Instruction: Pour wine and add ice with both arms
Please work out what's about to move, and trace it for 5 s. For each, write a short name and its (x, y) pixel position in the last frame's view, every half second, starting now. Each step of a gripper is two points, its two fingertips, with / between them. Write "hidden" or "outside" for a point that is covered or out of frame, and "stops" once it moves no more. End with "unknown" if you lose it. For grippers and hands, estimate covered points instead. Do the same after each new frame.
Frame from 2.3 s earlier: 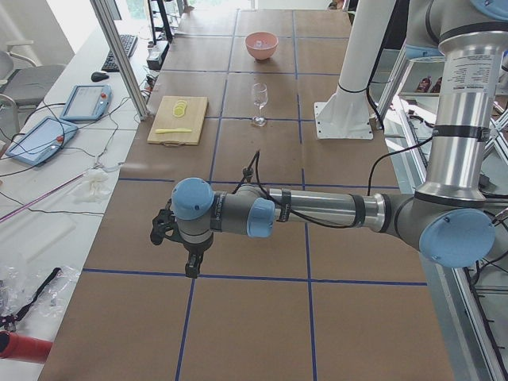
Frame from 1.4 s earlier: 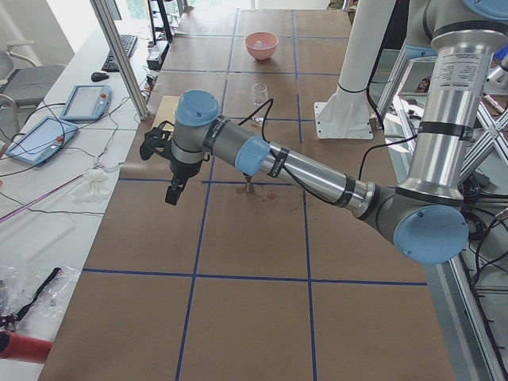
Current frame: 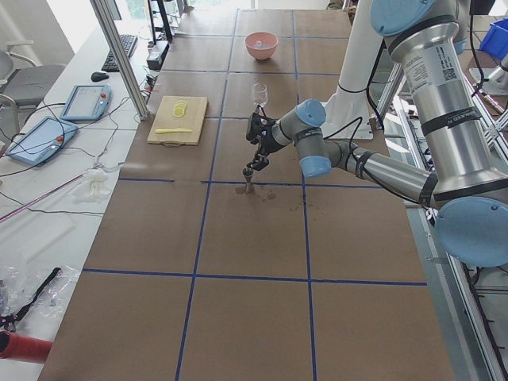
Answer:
robot's left gripper: (252, 167)/(255, 146) (265, 172)/(266, 152) (266, 179)/(266, 161) (260, 184)/(261, 166) (255, 185)/(256, 169) (253, 185)/(253, 170) (249, 185)/(250, 170) (246, 185)/(246, 169) (244, 188)/(244, 173) (242, 185)/(242, 175) (242, 184)/(242, 177)

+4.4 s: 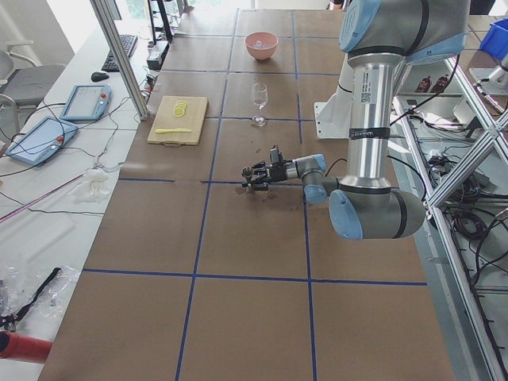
steel jigger measuring cup: (248, 179) (248, 179) (248, 178) (246, 174) (244, 159) (242, 138) (240, 120) (239, 103) (243, 96) (248, 93) (253, 91)
robot's left gripper: (243, 185)/(242, 175) (242, 184)/(242, 176) (242, 184)/(242, 178) (242, 179)/(241, 175) (241, 166)/(241, 162) (235, 143)/(235, 139) (231, 121)/(231, 117) (232, 104)/(233, 101) (239, 95)/(240, 92) (242, 91)/(243, 90) (244, 95)/(246, 94)

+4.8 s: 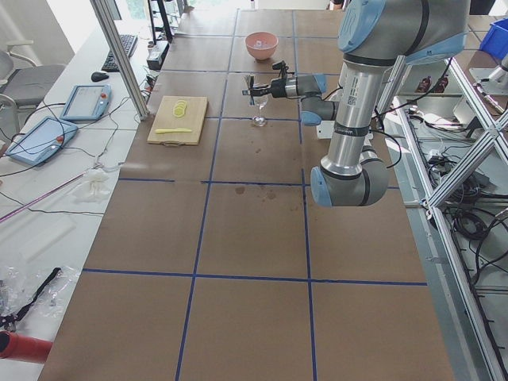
steel jigger measuring cup: (251, 90) (257, 92) (261, 92) (261, 89) (261, 85) (261, 83) (260, 81) (260, 80) (260, 80) (258, 85) (253, 99)
robot's left gripper: (243, 93)/(244, 93) (248, 96)/(250, 96) (255, 94)/(257, 95) (256, 90)/(257, 91) (256, 87)/(257, 89) (254, 85)/(255, 88) (254, 81)/(254, 85) (254, 79)/(254, 83) (255, 79)/(255, 83) (252, 81)/(253, 85) (246, 95)/(246, 98)
robot's right gripper: (253, 3)/outside (250, 5)/outside (249, 6)/(250, 1) (250, 8)/(250, 3) (249, 9)/(250, 3) (249, 9)/(249, 4) (249, 10)/(249, 4) (248, 9)/(248, 4) (246, 11)/(246, 5) (246, 13)/(246, 7) (247, 17)/(246, 10)

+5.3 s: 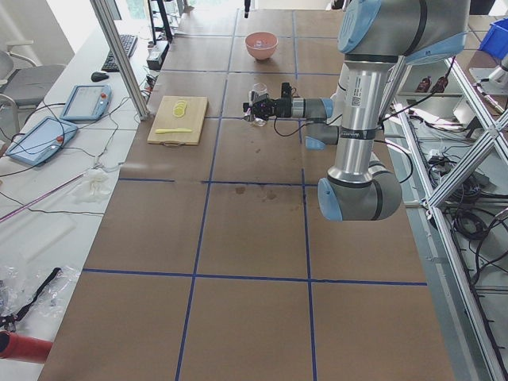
steel jigger measuring cup: (251, 106) (249, 126) (249, 137) (249, 142) (249, 143) (249, 144) (249, 147) (250, 159) (251, 167) (252, 172) (252, 173)
robot's left gripper: (243, 107)/(244, 110) (240, 127)/(240, 130) (240, 139)/(241, 142) (240, 140)/(241, 144) (240, 140)/(241, 143) (240, 140)/(241, 143) (240, 146)/(241, 149) (241, 160)/(242, 162) (243, 171)/(245, 171) stops
robot's right gripper: (247, 20)/(247, 14) (250, 35)/(250, 28) (254, 44)/(255, 37) (256, 46)/(257, 40) (258, 47)/(259, 42) (259, 47)/(260, 45) (260, 44)/(261, 42) (260, 39)/(260, 38) (259, 38)/(260, 36) (258, 33)/(258, 32) (255, 18)/(255, 17)

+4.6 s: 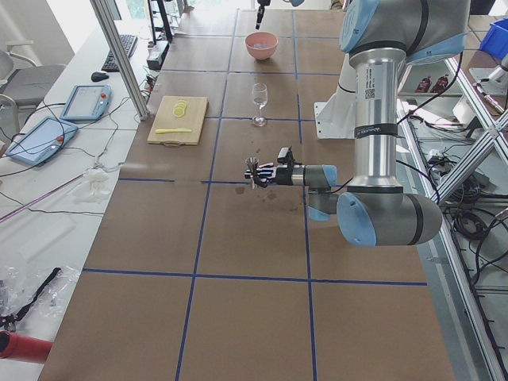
robot's right gripper: (258, 32)/(258, 31) (254, 17)/(254, 16) (254, 13)/(254, 13) (254, 13)/(254, 12) (254, 13)/(254, 12) (250, 11)/(250, 11) (248, 12)/(249, 12) (249, 16)/(249, 16) (249, 21)/(249, 21) (250, 30)/(250, 31) (252, 38)/(251, 38)

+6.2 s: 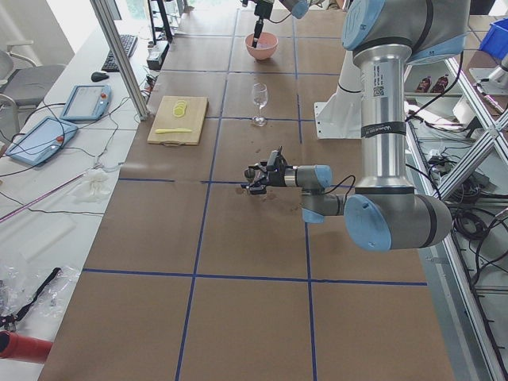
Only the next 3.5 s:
robot's left gripper: (242, 185)/(249, 169) (245, 179)/(253, 162) (247, 169)/(256, 153) (234, 170)/(244, 153) (216, 174)/(228, 159) (208, 173)/(221, 158) (208, 177)/(220, 162) (207, 179)/(220, 164)
robot's right gripper: (254, 49)/(254, 49) (254, 50)/(254, 50) (257, 56)/(257, 56) (259, 69)/(259, 68) (261, 80)/(261, 79) (265, 84)/(264, 83) (264, 83)/(263, 82) (261, 80)/(260, 78)

